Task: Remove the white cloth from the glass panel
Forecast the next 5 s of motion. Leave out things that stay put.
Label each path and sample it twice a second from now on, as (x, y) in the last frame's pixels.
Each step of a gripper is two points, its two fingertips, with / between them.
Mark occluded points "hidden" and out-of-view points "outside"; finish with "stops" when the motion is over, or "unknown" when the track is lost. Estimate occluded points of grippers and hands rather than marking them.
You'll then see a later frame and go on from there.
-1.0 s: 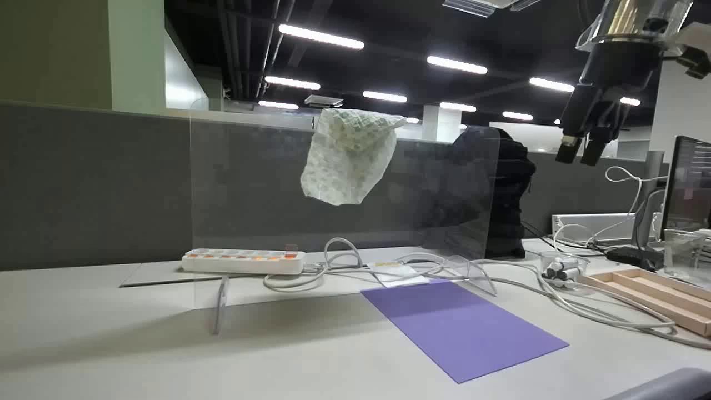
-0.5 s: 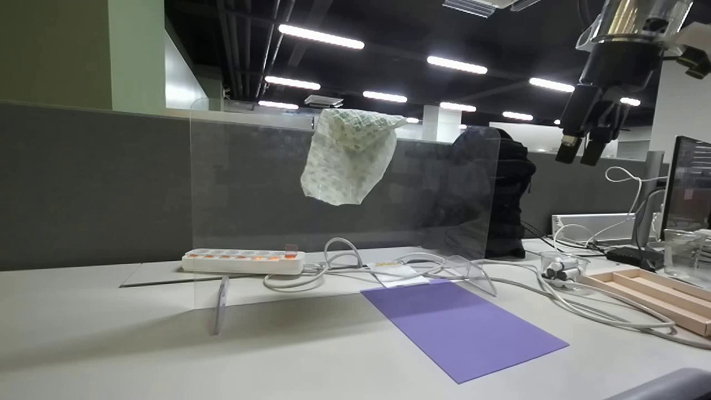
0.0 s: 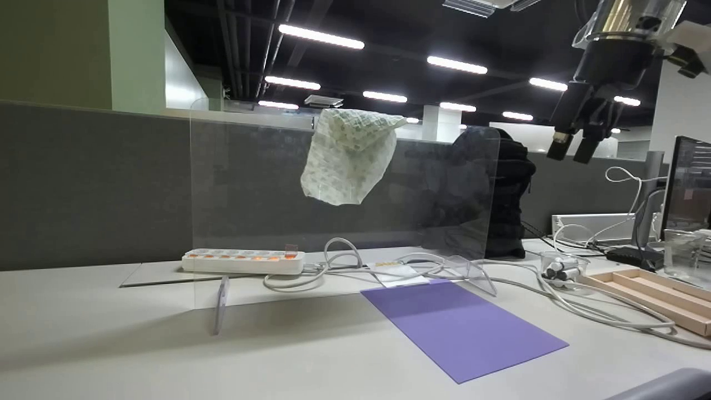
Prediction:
gripper: (578, 162)/(555, 159) (500, 134)/(470, 129) (456, 127)/(426, 124) (456, 127)/(426, 124) (435, 117)/(400, 114) (414, 119)/(379, 115) (405, 120)/(369, 115) (407, 123)/(378, 119) (399, 127)/(388, 126) (397, 126)/(392, 126) (411, 125)/(387, 121)

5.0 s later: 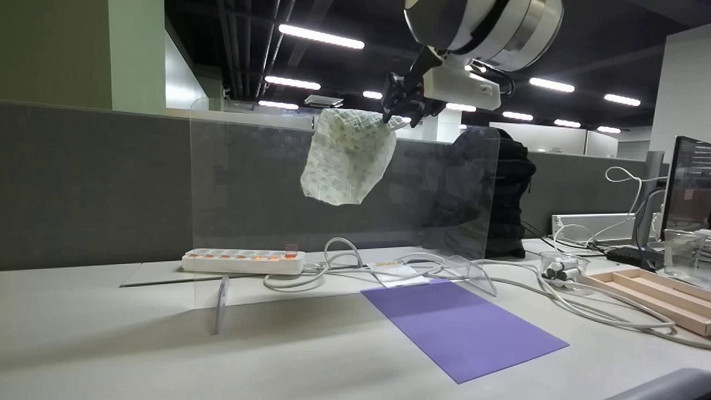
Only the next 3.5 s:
white patterned cloth: (349, 154) (349, 154) (349, 154) (349, 154) (350, 153) (357, 148) (386, 176) (404, 300)
gripper: (411, 125)/(387, 121) (419, 120)/(384, 115) (420, 127)/(387, 123) (404, 129)/(389, 127) (390, 130)/(389, 129) (393, 168)/(393, 167) (424, 227)/(423, 227) (430, 248)/(426, 249)

